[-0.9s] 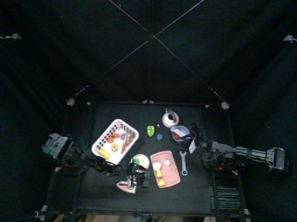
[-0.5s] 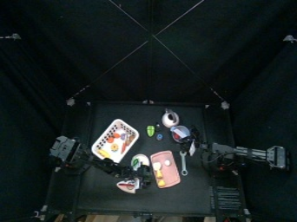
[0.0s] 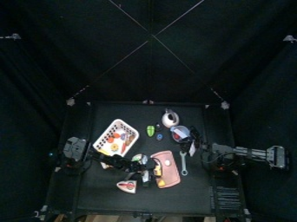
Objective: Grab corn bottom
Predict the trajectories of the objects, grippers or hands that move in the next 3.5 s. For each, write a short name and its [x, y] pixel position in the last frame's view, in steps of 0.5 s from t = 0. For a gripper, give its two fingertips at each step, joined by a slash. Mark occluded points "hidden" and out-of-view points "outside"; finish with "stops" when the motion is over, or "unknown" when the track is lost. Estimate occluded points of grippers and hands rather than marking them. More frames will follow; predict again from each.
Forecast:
robot's left gripper: [159, 165]/[160, 176] [160, 168]/[160, 179] [160, 169]/[160, 180] [161, 171]/[160, 182] stops

